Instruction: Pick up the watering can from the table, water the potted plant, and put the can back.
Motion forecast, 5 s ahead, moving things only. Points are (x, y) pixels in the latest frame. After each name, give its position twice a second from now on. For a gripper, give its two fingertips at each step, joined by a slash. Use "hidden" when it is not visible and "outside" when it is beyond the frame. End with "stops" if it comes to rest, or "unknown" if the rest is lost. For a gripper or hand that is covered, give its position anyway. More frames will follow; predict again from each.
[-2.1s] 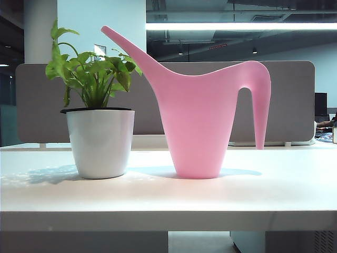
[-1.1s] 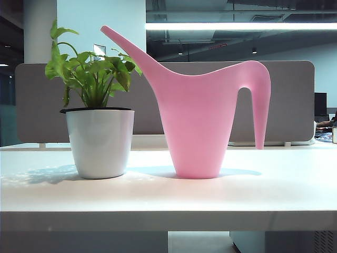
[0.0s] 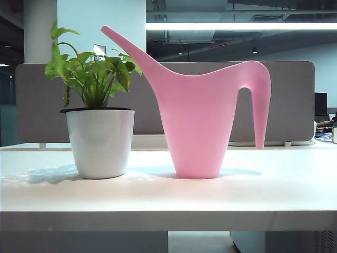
robot's right gripper: outside outside outside outside (319, 78)/(319, 78) (282, 115)/(297, 116) (252, 110)/(270, 111) (241, 103)/(259, 105) (252, 108)/(270, 109) (248, 107)/(268, 109) (241, 98)/(260, 99)

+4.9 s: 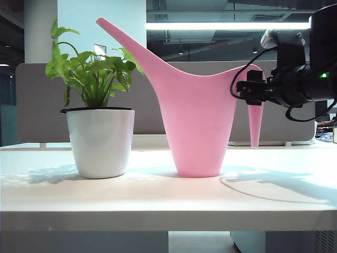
pink watering can: (195, 106) (195, 106) (198, 94) (213, 54) (228, 23) (239, 19) (240, 20) (235, 21) (237, 16) (231, 20) (210, 40)
robot's right gripper: (242, 95)/(261, 96) (240, 103)/(255, 104) (246, 90)/(255, 90) (258, 32)/(268, 29) outside outside outside outside outside outside (251, 13)/(261, 9)

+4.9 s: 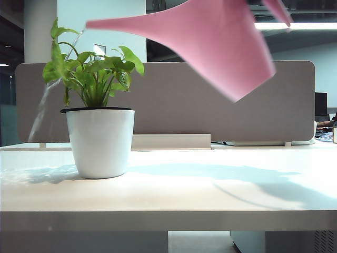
pink watering can: (212, 34) (198, 81) (193, 101) (190, 107) stops
robot's right gripper: (251, 1)/outside (252, 70)/(263, 70) (244, 97)/(255, 97) (234, 97)/(262, 98) (291, 81)/(313, 83) (329, 78)/(330, 78) outside outside stops

